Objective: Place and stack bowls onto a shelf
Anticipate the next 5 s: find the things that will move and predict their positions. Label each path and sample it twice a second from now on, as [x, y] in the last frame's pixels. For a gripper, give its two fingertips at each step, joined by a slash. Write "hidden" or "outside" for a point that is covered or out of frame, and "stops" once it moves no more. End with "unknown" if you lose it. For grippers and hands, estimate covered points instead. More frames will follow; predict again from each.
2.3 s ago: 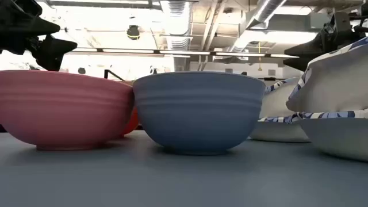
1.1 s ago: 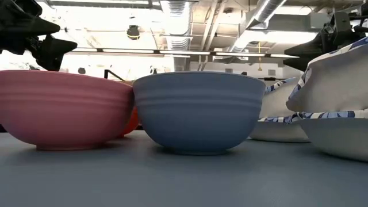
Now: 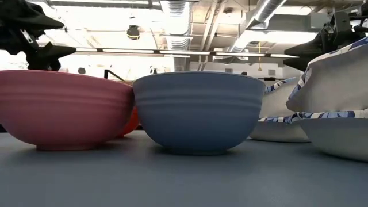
white paper bowl with blue patterned rim: [294, 102] [294, 102] [294, 102] [294, 102] [294, 102] [270, 81] [240, 54] [210, 28] [209, 68] [209, 76] [209, 76]
left gripper: [64, 25]/[76, 49] [83, 36]/[83, 59] [69, 6]/[84, 28] [66, 0]/[84, 20] [66, 0]/[84, 20] [71, 2]/[85, 23] [76, 6]/[85, 28] [82, 9]/[86, 32] [84, 18]/[86, 40] stops
right gripper: [284, 52]/[283, 62] [284, 49]/[283, 63] [286, 21]/[285, 34] [323, 32]/[303, 44] [333, 72]/[303, 76] [298, 63]/[275, 64] [254, 41]/[242, 40] [210, 18]/[209, 16] [208, 63]/[206, 61] [208, 74]/[205, 71] [215, 47]/[213, 44]

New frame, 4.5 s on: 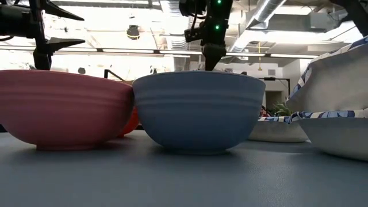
white paper bowl with blue patterned rim: [345, 84] [345, 84] [345, 84] [345, 85] [346, 86] [311, 69] [252, 39] [208, 47] [212, 65] [211, 74] [211, 74]
left gripper: [85, 20]/[86, 41] [85, 19]/[86, 40] [85, 18]/[86, 40] [85, 22]/[86, 43] [85, 25]/[86, 46] [86, 29]/[86, 50] [86, 33]/[85, 53] [86, 36]/[85, 56] [86, 37]/[84, 57] [86, 37]/[84, 57] [86, 32]/[85, 53]
right gripper: [208, 74]/[205, 71] [215, 47]/[213, 44] [263, 41]/[260, 38] [302, 59]/[299, 56] [342, 76]/[337, 73] [321, 66]/[316, 63] [259, 37]/[257, 34] [217, 42]/[216, 40] [221, 62]/[220, 60] [219, 53]/[215, 52] [244, 60]/[241, 57]

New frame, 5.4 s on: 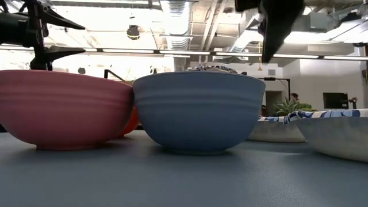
white paper bowl with blue patterned rim: [281, 129] [280, 128] [279, 125] [283, 72] [231, 1] [216, 30] [212, 63] [209, 71] stops
left gripper: [86, 28]/[86, 51] [86, 29]/[86, 52] [86, 30]/[86, 52] [86, 30]/[86, 52] [86, 30]/[86, 53] [87, 37]/[85, 58] [87, 39]/[84, 59] [87, 40]/[84, 60] [87, 38]/[85, 58] [86, 39]/[84, 60] [86, 41]/[84, 62]
right gripper: [265, 64]/[262, 60] [261, 119]/[254, 113] [258, 131]/[258, 125] [271, 52]/[270, 48] outside [214, 26]/[213, 24] [212, 60]/[211, 58] [217, 54]/[215, 51] outside outside outside

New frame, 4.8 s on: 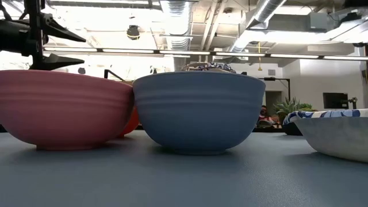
white paper bowl with blue patterned rim: [348, 135] [348, 135] [346, 102] [264, 19] [220, 19] [209, 59] [209, 67] [209, 67] [209, 67] hidden [209, 67]
right gripper: outside [304, 21]/[342, 46] [367, 75]/[367, 78] outside outside [214, 51]/[214, 48] [216, 37]/[215, 34] [224, 11]/[207, 17] [217, 84]/[199, 84] [210, 114]/[201, 113] [207, 106]/[204, 105]

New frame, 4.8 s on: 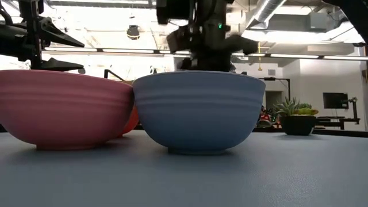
green bowl: hidden [160, 0] [157, 28] [153, 58] [148, 67] [145, 69] [145, 70] hidden [145, 70] stops
red bowl: [110, 115] [110, 115] [110, 115] [110, 115] [110, 115] [110, 115] [110, 115] [110, 115] [126, 95] [143, 18] [148, 19]
right gripper: [207, 106]/[204, 105] outside [156, 48]/[155, 45] [157, 61]/[156, 58] [158, 67]/[157, 63] [154, 26]/[154, 23] [141, 59]/[130, 55] [134, 108]/[125, 103] [147, 104]/[143, 101] [157, 20]/[155, 20] [156, 22]/[155, 21]

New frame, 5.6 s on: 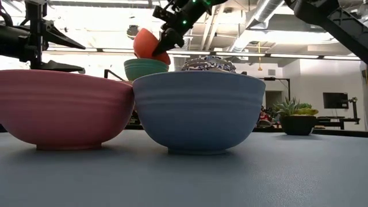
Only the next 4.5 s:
red bowl: [152, 48] [149, 64] stops
blue bowl: [199, 112] [199, 112] [199, 112] [199, 112] [199, 112] [199, 112] [199, 112] [199, 112] [214, 106] [191, 32]
left gripper: [86, 48]/[85, 69] [86, 48]/[85, 69] [86, 48]/[85, 69] [85, 45]/[83, 67] [84, 44]/[83, 66] stops
right gripper: [153, 56]/[152, 53] [153, 56]/[152, 51] [171, 16]/[170, 12] [181, 33]/[179, 30] [197, 51]/[194, 48] [214, 69]/[208, 67] [255, 28]/[227, 47] [273, 79]/[238, 81] [268, 106]/[252, 100] [221, 21]/[218, 20]

